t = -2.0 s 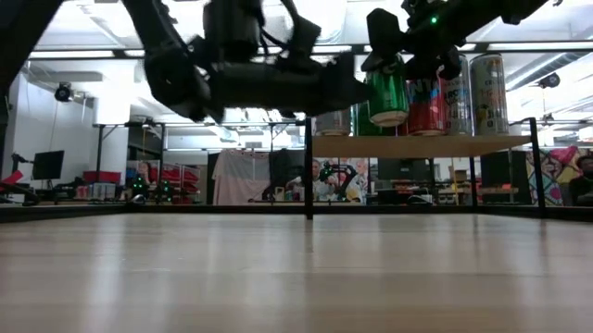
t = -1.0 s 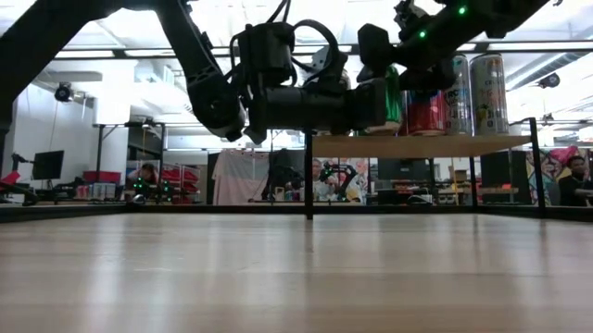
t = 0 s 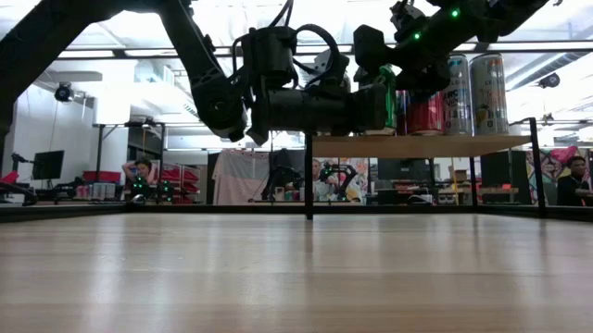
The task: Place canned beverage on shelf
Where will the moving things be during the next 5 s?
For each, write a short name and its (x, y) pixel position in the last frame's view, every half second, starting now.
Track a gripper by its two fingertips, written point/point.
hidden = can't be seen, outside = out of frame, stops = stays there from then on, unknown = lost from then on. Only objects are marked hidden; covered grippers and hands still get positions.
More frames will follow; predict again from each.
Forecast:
robot's left gripper: (382, 114)/(382, 114) (382, 114)/(382, 114) (383, 110)/(383, 110) (382, 110)/(383, 110) (382, 102)/(382, 102) (383, 102)/(384, 102) (366, 78)/(366, 78) (326, 8)/(326, 8) (271, 6)/(271, 6) (249, 17)/(249, 17) (253, 18)/(253, 18)
robot's right gripper: (355, 81)/(382, 88) (355, 77)/(382, 85) (356, 72)/(383, 79) (358, 60)/(384, 68) (356, 57)/(382, 64) (356, 51)/(381, 58) (361, 13)/(375, 22) (373, 4)/(374, 5) (361, 38)/(361, 39) (360, 67)/(360, 68) (373, 63)/(374, 63)

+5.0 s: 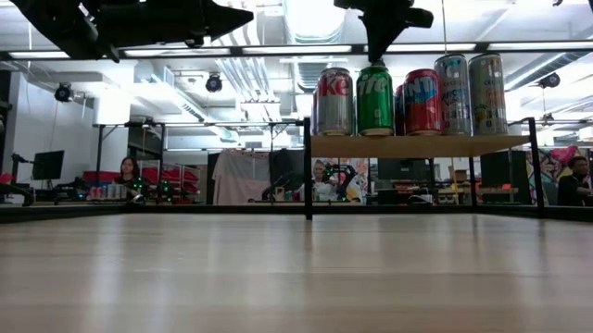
robot's left gripper: (253, 18)/(253, 18) (253, 19)/(253, 19) (252, 25)/(252, 25) (252, 26)/(252, 26) stops
robot's right gripper: (373, 63)/(374, 63) (376, 68)/(376, 68) (382, 70)/(383, 70) (382, 70)/(382, 70) (382, 61)/(382, 61) (369, 59)/(369, 59) (362, 66)/(362, 66) (362, 69)/(363, 69) (368, 69)/(368, 69) stops

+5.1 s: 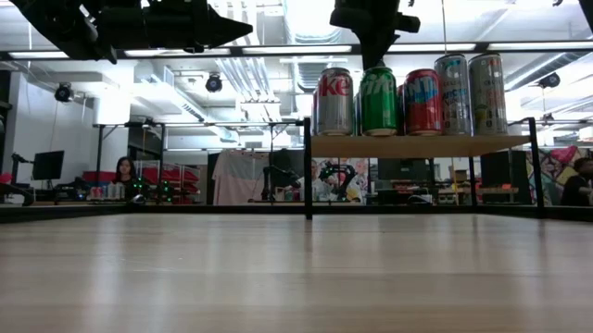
robot's right gripper: (369, 74)/(369, 74) (370, 73)/(370, 73) (369, 72)/(370, 72) (367, 64)/(367, 64) (375, 63)/(375, 63) (376, 65)/(376, 65) (377, 67)/(377, 67) (378, 67)/(378, 67) (379, 64)/(379, 64) (384, 68)/(384, 68) (387, 73)/(387, 73)

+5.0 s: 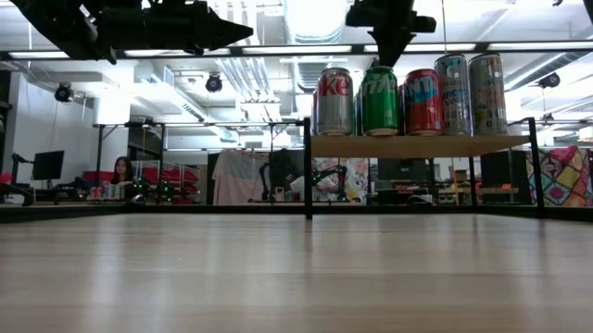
robot's left gripper: (253, 33)/(253, 33) (253, 33)/(253, 33) (253, 33)/(253, 33) (253, 33)/(253, 33) (253, 33)/(253, 33) (252, 33)/(252, 33) (253, 28)/(253, 28) (255, 25)/(255, 25) (256, 34)/(256, 34) (266, 65)/(266, 65) (275, 63)/(275, 63)
robot's right gripper: (387, 73)/(387, 73) (389, 76)/(390, 76) (377, 72)/(377, 72) (384, 73)/(384, 73) (381, 73)/(381, 73) (378, 67)/(378, 67) (390, 47)/(391, 47) (413, 40)/(413, 40) (407, 40)/(408, 40) (404, 36)/(404, 36) (413, 26)/(413, 27)

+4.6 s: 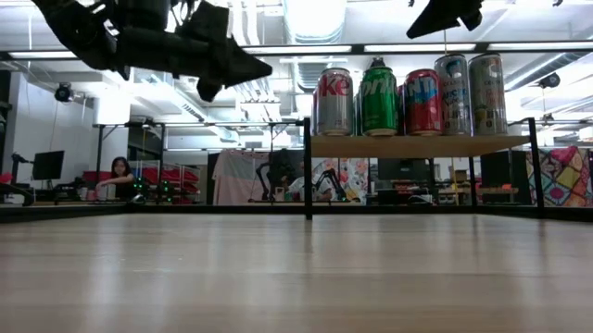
robot's left gripper: (270, 70)/(270, 70) (273, 59)/(273, 59) (254, 45)/(254, 45) (242, 40)/(242, 40) (224, 44)/(224, 44) (205, 35)/(205, 35) (190, 40)/(190, 40) (183, 51)/(183, 51) (179, 68)/(179, 68) stops
robot's right gripper: (407, 36)/(407, 36) (415, 25)/(415, 25) (435, 12)/(435, 12) (462, 11)/(462, 12) outside outside outside (472, 22)/(472, 22) (465, 47)/(465, 48) (466, 79)/(465, 79) (464, 106)/(464, 106)

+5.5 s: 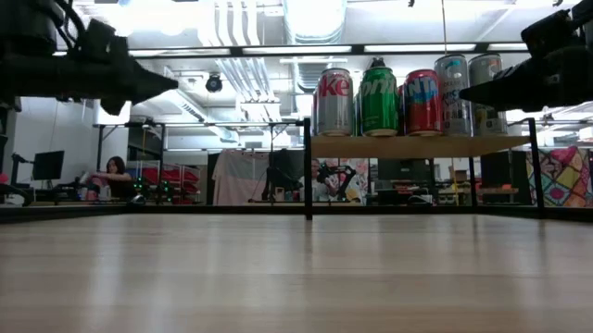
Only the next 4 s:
robot's left gripper: (179, 84)/(179, 84) (180, 103)/(180, 103) (183, 116)/(183, 116) (183, 85)/(183, 85) (172, 58)/(172, 58) (162, 71)/(162, 71) (161, 88)/(161, 88) (160, 82)/(160, 82) (160, 83)/(160, 83)

